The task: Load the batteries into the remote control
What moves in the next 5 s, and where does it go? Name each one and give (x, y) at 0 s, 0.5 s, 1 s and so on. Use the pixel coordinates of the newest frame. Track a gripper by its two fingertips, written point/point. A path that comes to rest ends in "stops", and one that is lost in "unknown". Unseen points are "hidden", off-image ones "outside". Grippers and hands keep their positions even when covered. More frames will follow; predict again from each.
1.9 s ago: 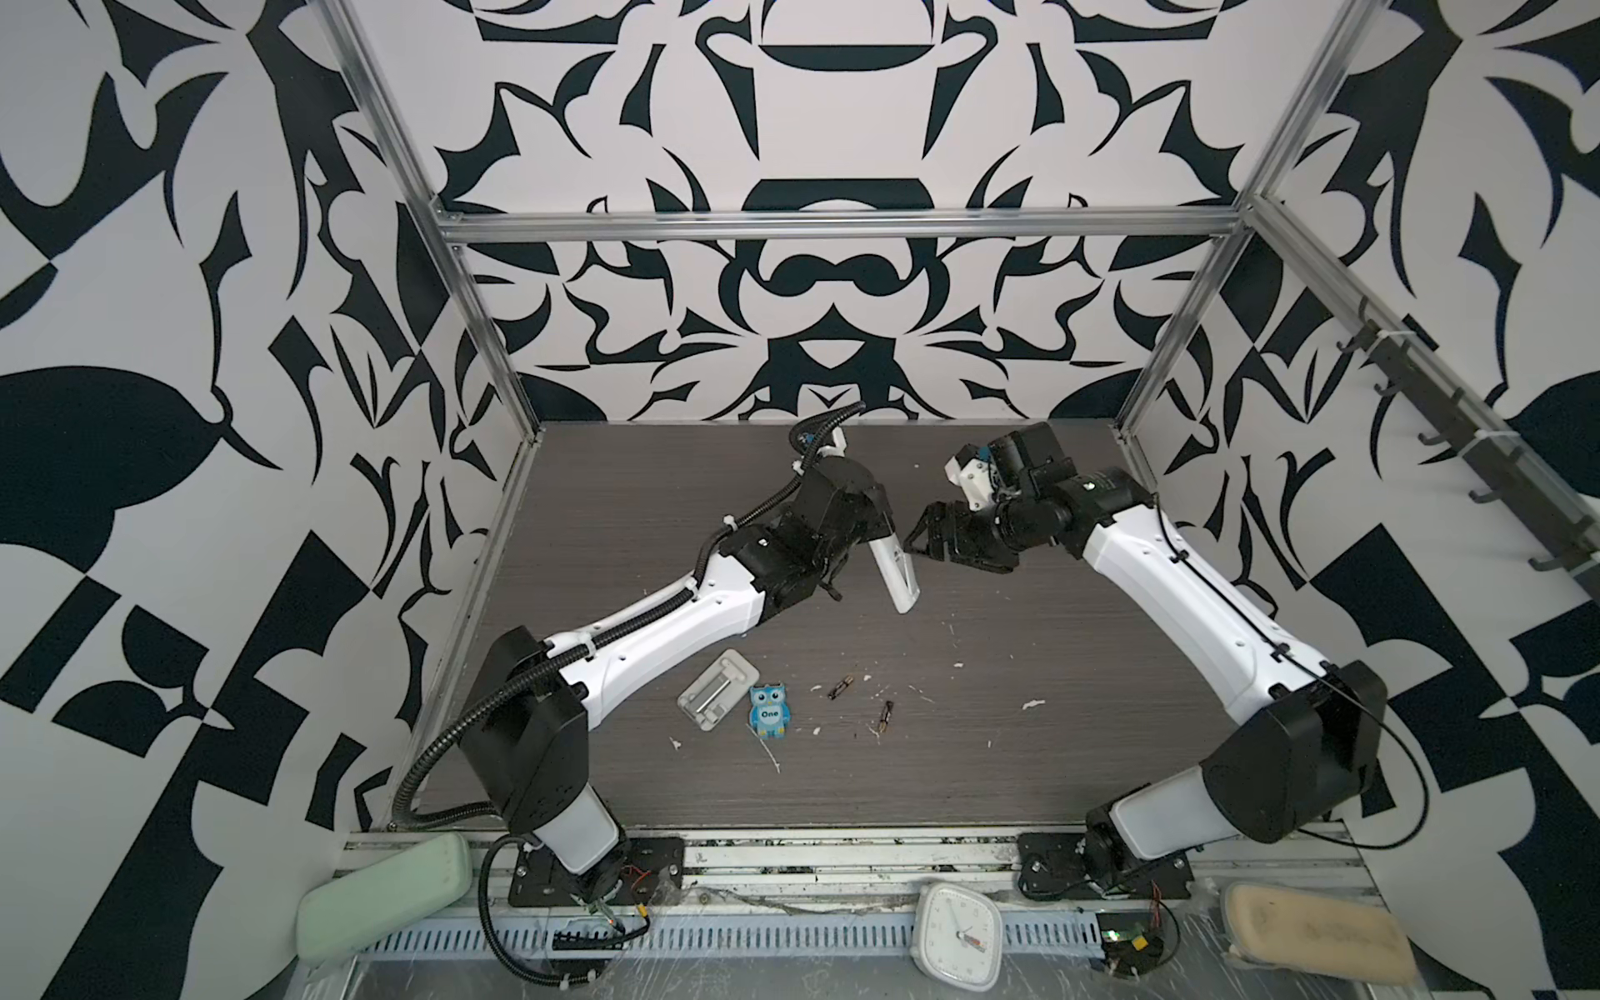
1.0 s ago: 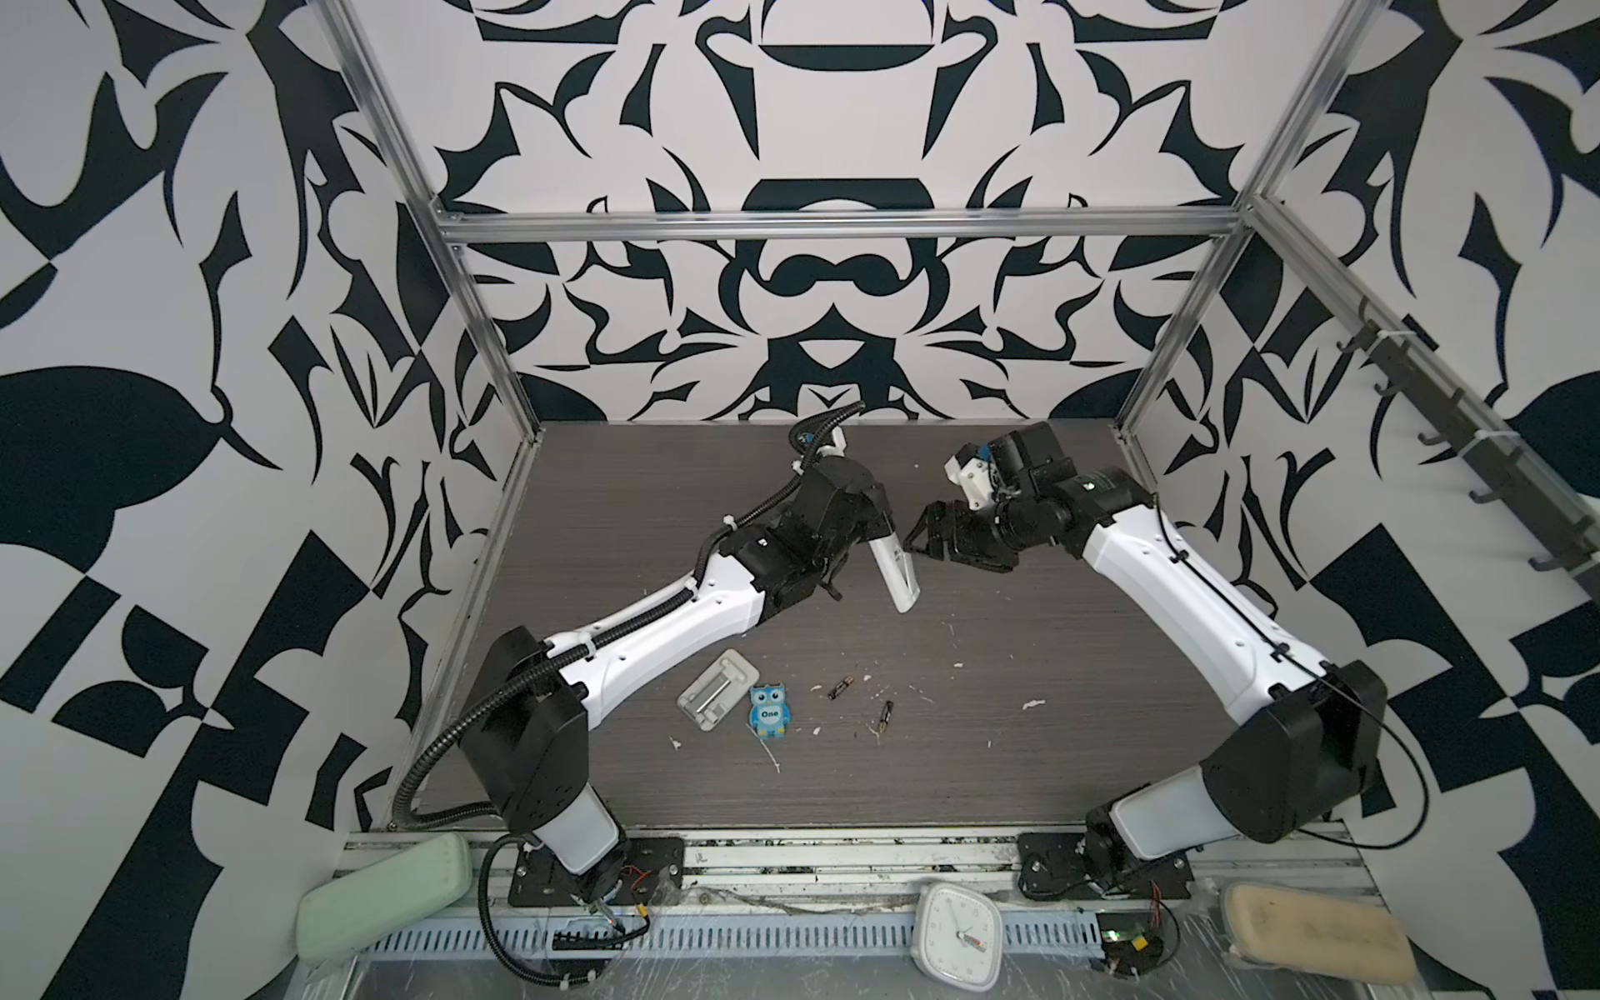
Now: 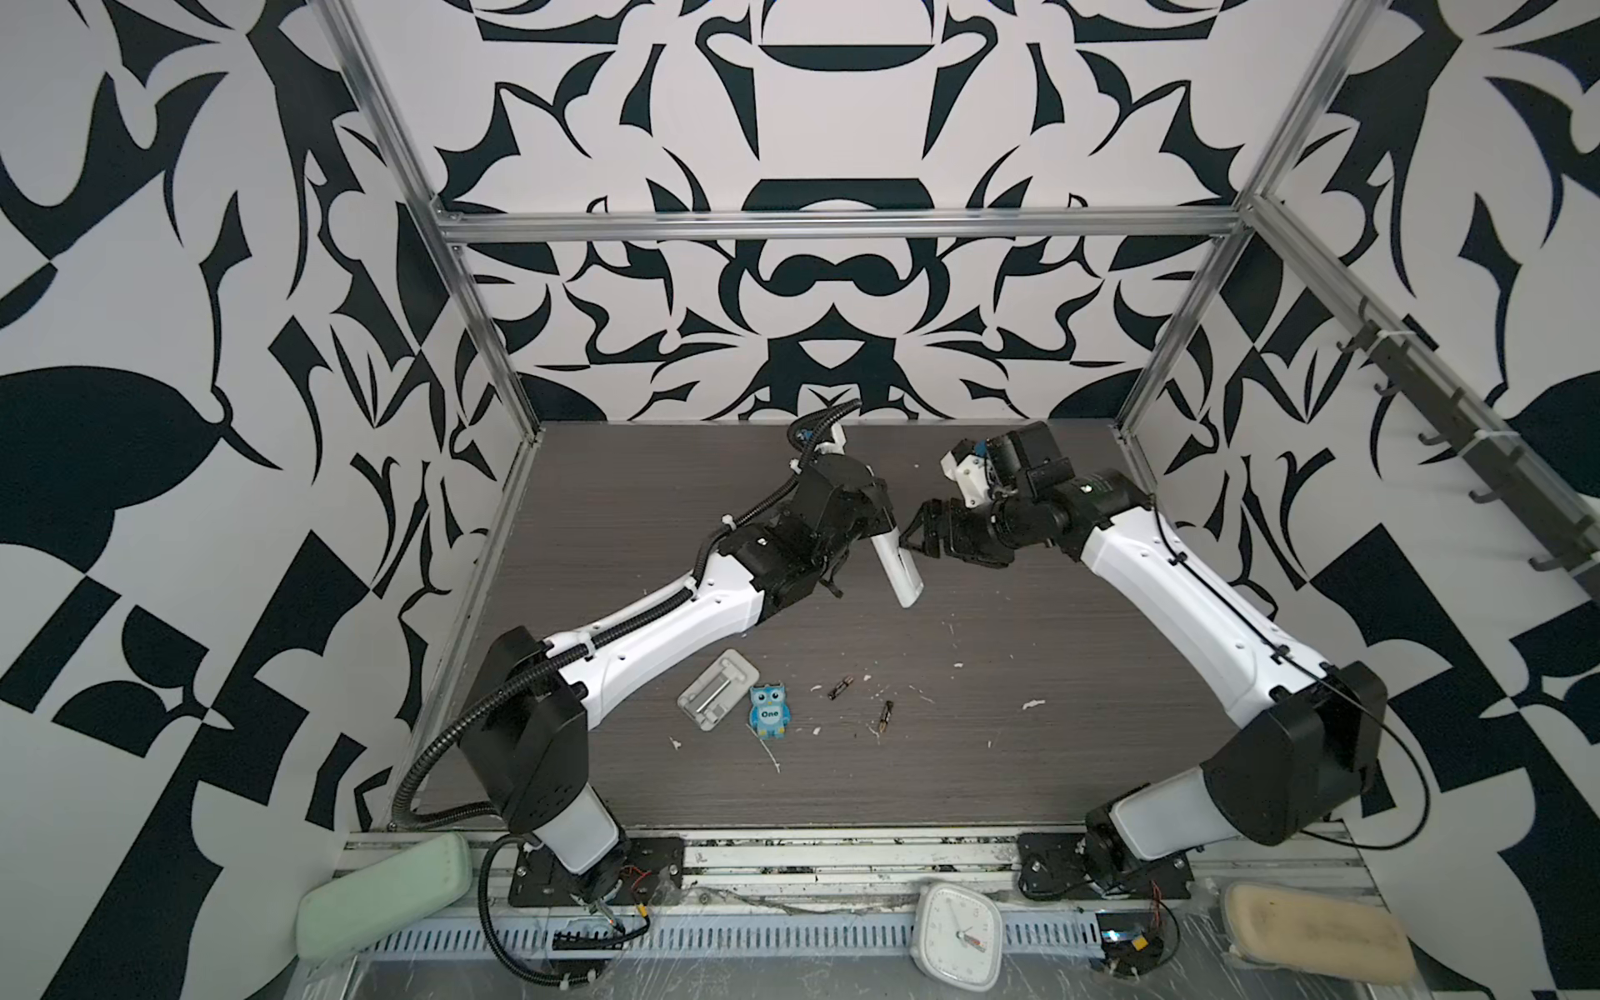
robot's right gripper: (903, 541)/(947, 549) (910, 540)/(955, 547) (906, 539)/(951, 546) (907, 539)/(951, 545) (907, 539)/(952, 545) (906, 537)/(950, 544) (911, 529)/(956, 533) (905, 552)/(944, 538) (894, 571)/(928, 553) stops

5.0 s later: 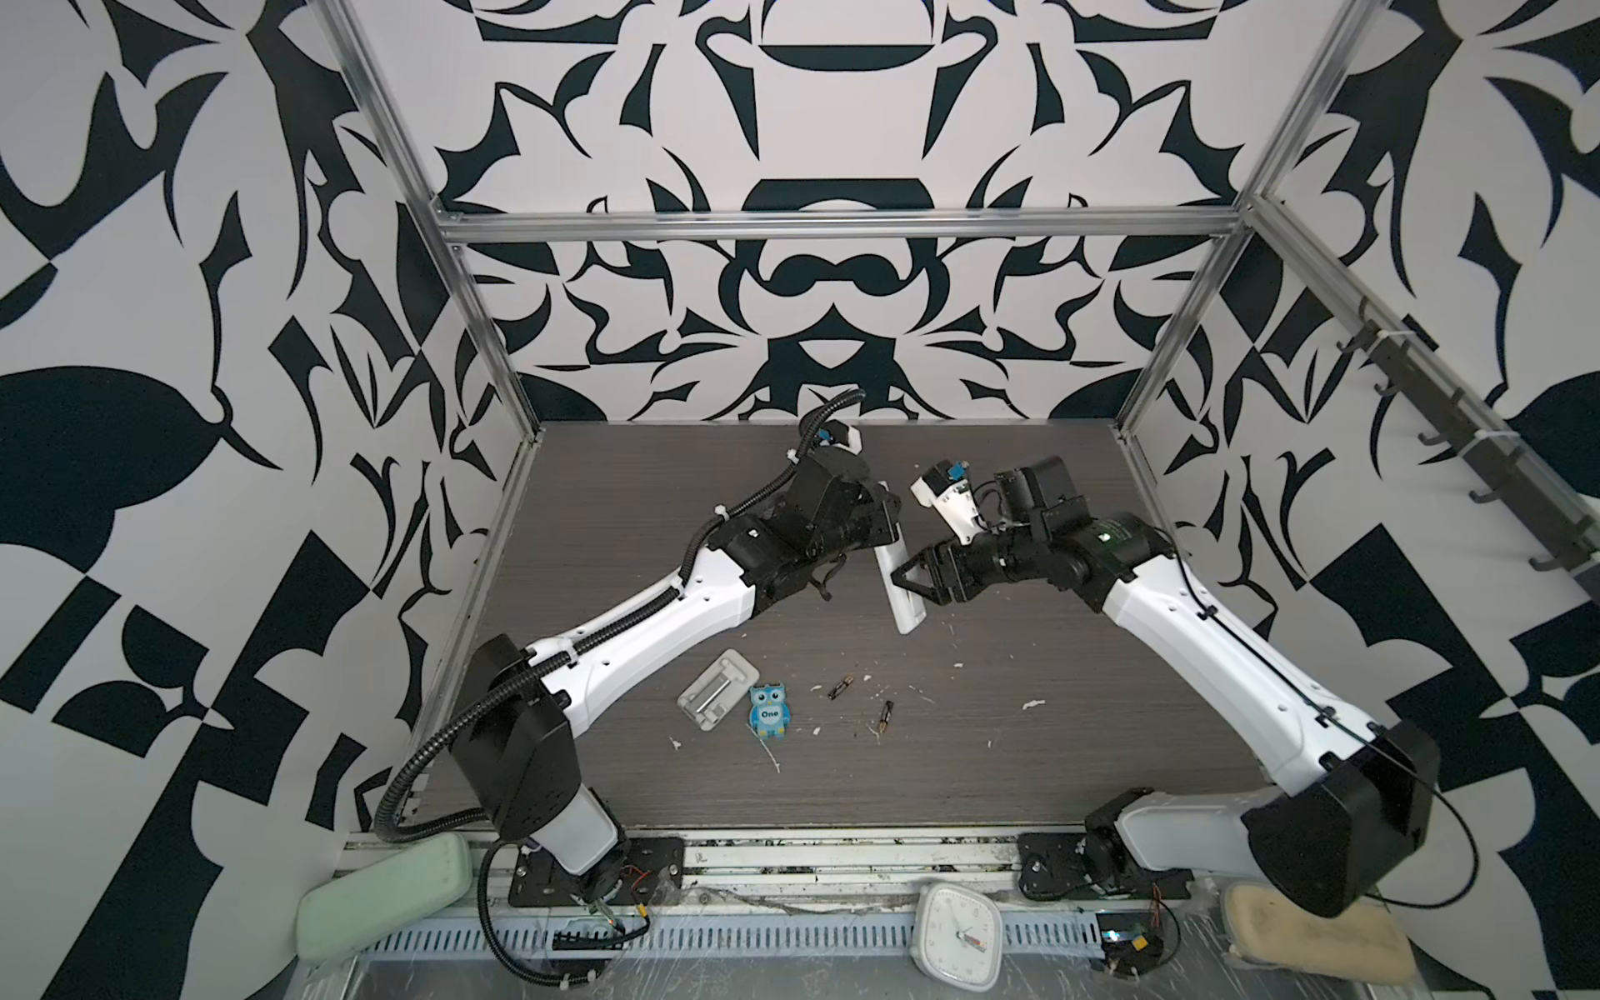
white remote control: (897, 577) (895, 575) (895, 575) (895, 575) (892, 576) (877, 581) (862, 586) (837, 595) (779, 620) (752, 643) (737, 646)
white battery cover: (908, 590) (905, 590) (905, 587) (905, 587) (907, 592) (918, 615) (929, 637) (937, 655) (937, 655) hidden (937, 655)
robot's left gripper: (886, 503)/(898, 501) (886, 503)/(898, 501) (885, 503)/(897, 500) (884, 503)/(897, 500) (884, 502)/(896, 500) (884, 501)/(896, 499) (877, 505)/(890, 502) (826, 532)/(838, 529) (748, 554)/(759, 549) (727, 595)/(737, 589) (718, 589)/(728, 584)
robot's right gripper: (894, 578)/(919, 562) (897, 577)/(914, 566) (900, 575)/(912, 569) (901, 575)/(910, 569) (904, 573)/(913, 567) (918, 571)/(929, 565) (917, 574)/(932, 567) (932, 596)/(974, 586) (921, 639)/(970, 639) (868, 669)/(915, 672) (825, 669)/(865, 671)

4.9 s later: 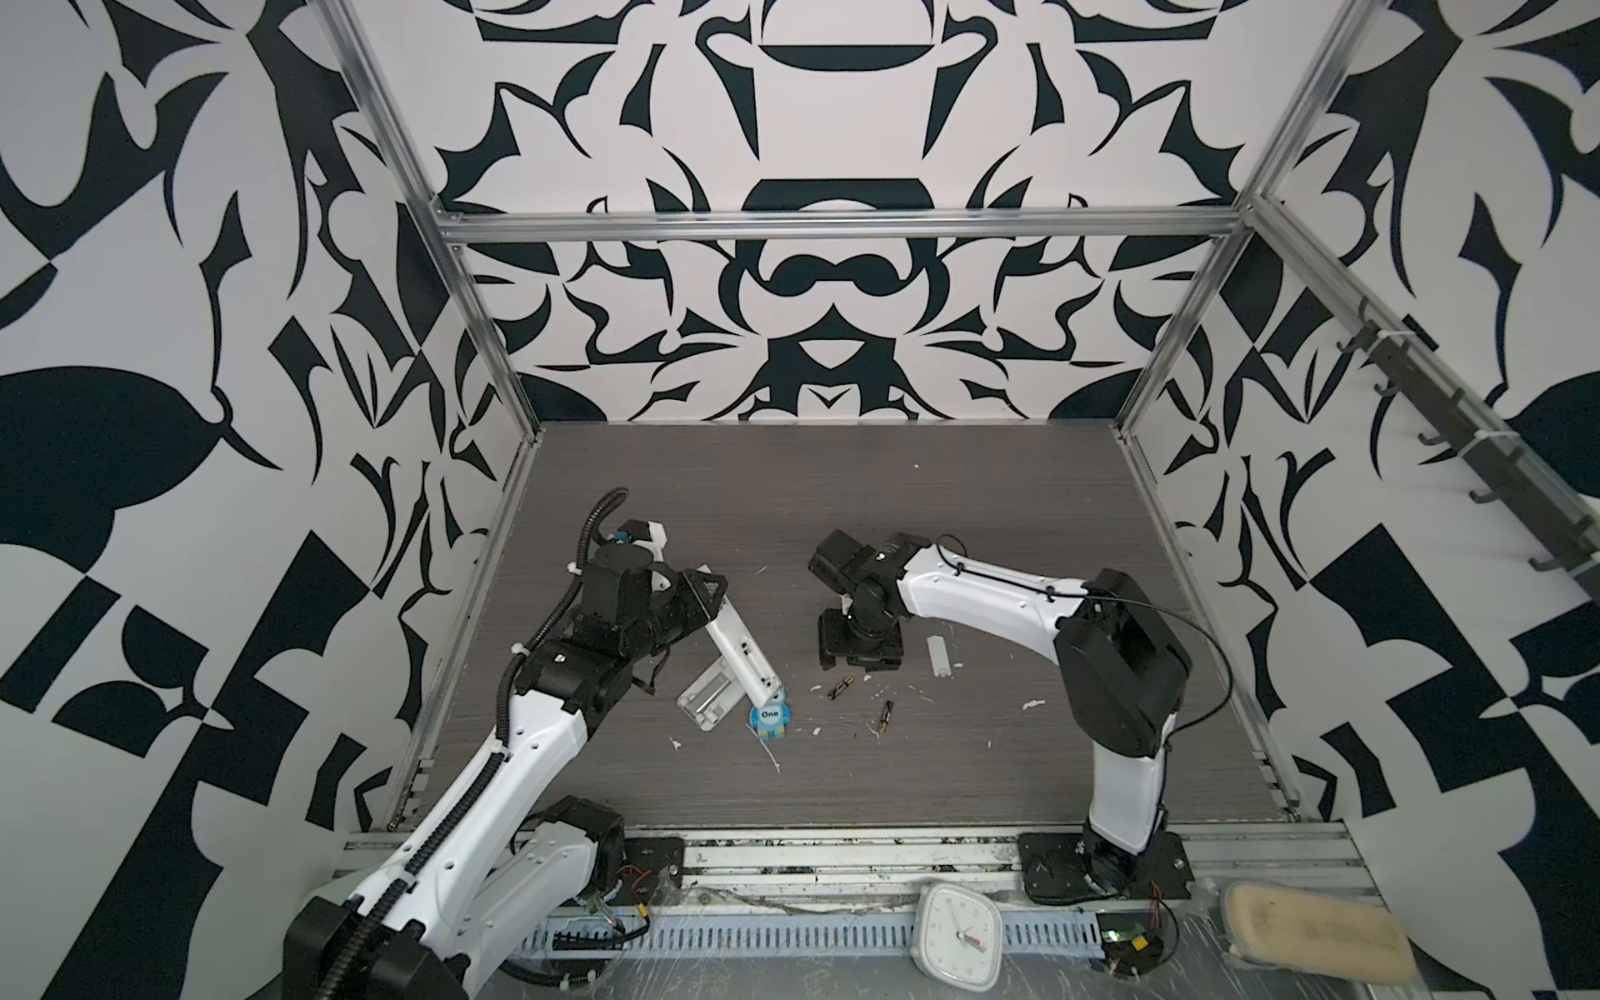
white remote control: (737, 645) (733, 652) (730, 659) (725, 665) (723, 672) (740, 672) (758, 661) (777, 649) (795, 637) stops
small black battery: (840, 687) (840, 687) (840, 687) (840, 687) (838, 695) (845, 690) (861, 677) (877, 663) (892, 650) stops
robot's left gripper: (716, 588)/(726, 582) (717, 594)/(725, 589) (705, 602)/(714, 598) (702, 609)/(711, 605) (701, 617)/(710, 613) (724, 617)/(732, 613) (761, 604)/(769, 600) (790, 574)/(798, 570) stops
robot's right gripper: (826, 665)/(866, 668) (824, 671)/(861, 673) (824, 680)/(858, 683) (828, 684)/(856, 685) (832, 685)/(842, 683) (840, 678)/(845, 676) (875, 641)/(880, 638) stops

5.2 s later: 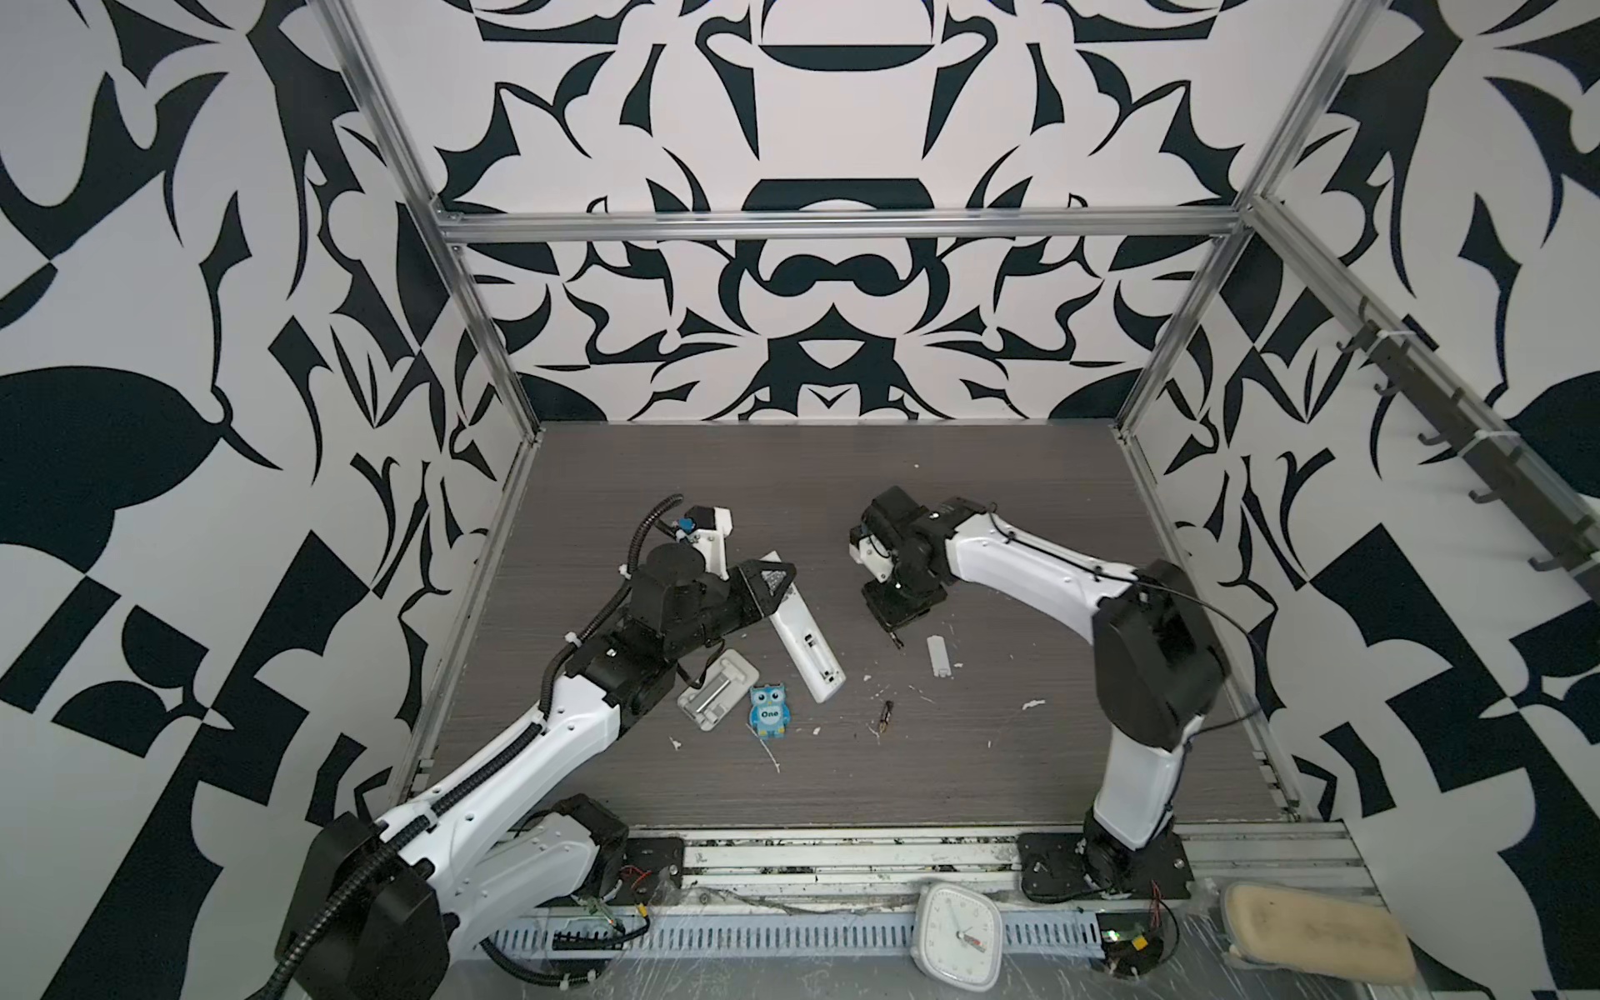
white remote control: (800, 627) (817, 592) (832, 577) (835, 572) (837, 566) (840, 562) (838, 560) (837, 558) (837, 558) (838, 564) (844, 584)
small black battery: (895, 635) (910, 597) (875, 587) (860, 592) (860, 586) (855, 588) (855, 590) (853, 590) (852, 589) (850, 592) (853, 612)
robot's left gripper: (786, 573)/(794, 569) (803, 539)/(811, 536) (816, 522)/(824, 519) (820, 516)/(827, 512) (821, 510)/(828, 506) (822, 506)/(828, 502) (820, 505)/(827, 501) (820, 505)/(826, 501) (820, 503)/(826, 499) (823, 510)/(829, 506) (834, 523)/(840, 519)
robot's right gripper: (883, 621)/(888, 619) (900, 576)/(905, 574) (866, 564)/(870, 562) (852, 570)/(856, 566) (852, 561)/(856, 558) (847, 572)/(850, 569) (846, 576)/(850, 573) (842, 582)/(850, 575) (841, 594)/(856, 579) (856, 598)/(875, 578) (891, 610)/(904, 576)

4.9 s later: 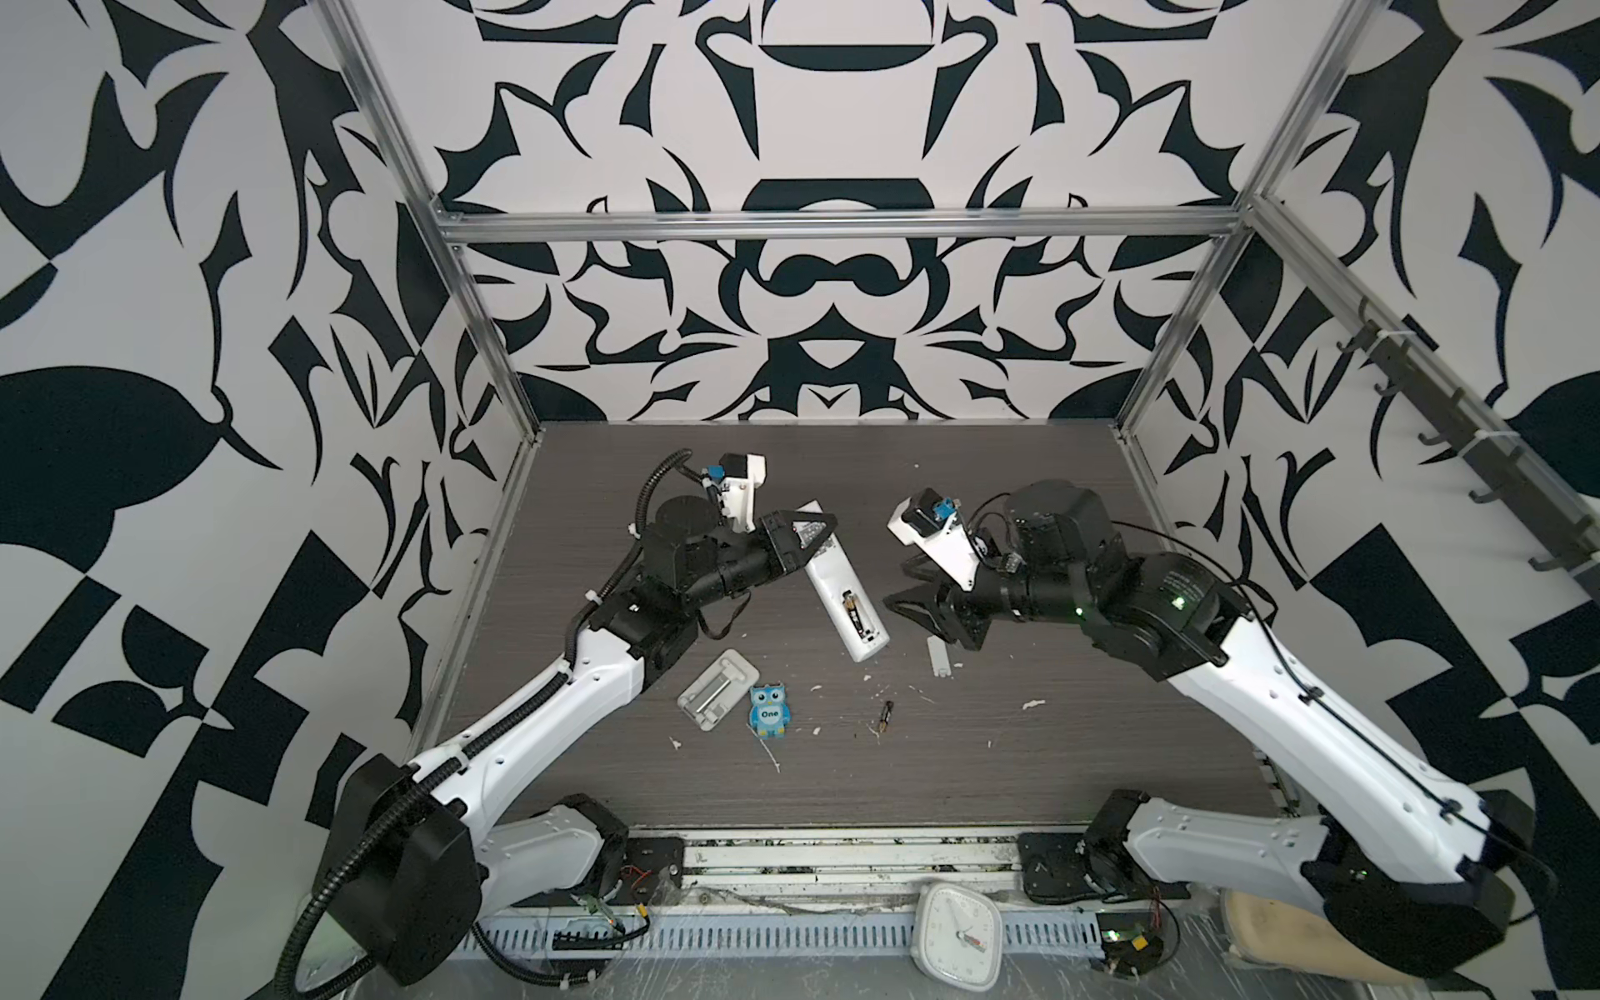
small black battery: (852, 610) (857, 622) (861, 626) (863, 627) (863, 631) (863, 634) (863, 637) (861, 639) (860, 640) (862, 634) (842, 644)
robot's left gripper: (829, 524)/(836, 520) (849, 530)/(855, 527) (858, 534)/(864, 531) (863, 536)/(869, 533) (863, 539)/(869, 535) (864, 541)/(870, 538) (865, 543)/(871, 539) (865, 545)/(871, 541) (863, 543)/(870, 540) (860, 537)/(866, 534) (826, 558)/(834, 554)
robot's right gripper: (885, 602)/(901, 571) (894, 624)/(899, 590) (878, 637)/(878, 608) (873, 635)/(873, 607) (870, 629)/(870, 602) (867, 637)/(866, 615) (865, 637)/(864, 618) (865, 636)/(864, 621) (862, 637)/(861, 626) (862, 638)/(861, 618) (880, 619)/(895, 578)

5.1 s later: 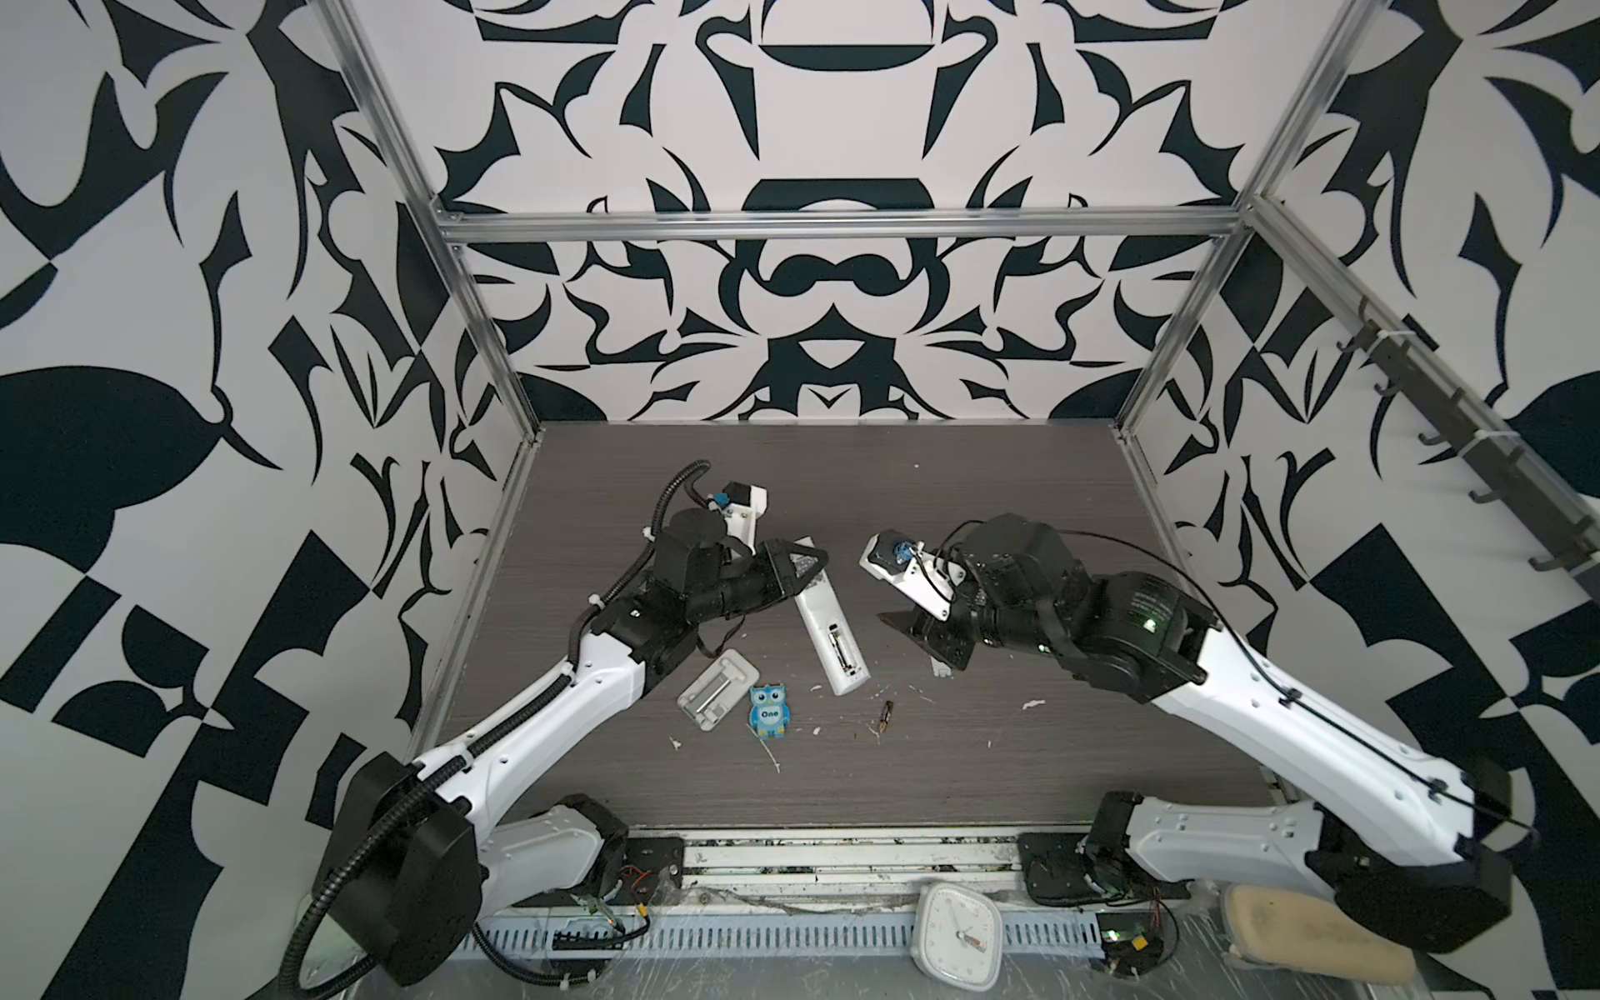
white remote control: (828, 618) (801, 639) (775, 661) (758, 689) (748, 712) (747, 707) (746, 704) (747, 701) stops
small black battery: (837, 647) (814, 668) (790, 688) (773, 720) (763, 747) (762, 742) (761, 739) (762, 735) stops
robot's left gripper: (818, 561)/(826, 557) (779, 578)/(787, 574) (756, 600)/(765, 595) (739, 628)/(747, 623) (736, 651)/(744, 646) (734, 643)/(743, 637) (728, 641)/(736, 635) (725, 640)/(733, 634) (730, 639)/(739, 633) stops
robot's right gripper: (881, 616)/(900, 578) (910, 620)/(940, 600) (914, 690)/(964, 675) (887, 719)/(925, 682) (895, 730)/(898, 668) (900, 740)/(890, 683) (892, 741)/(883, 694) (881, 724)/(877, 701) (872, 713)/(872, 699) (874, 699)/(876, 686) (873, 700)/(886, 678)

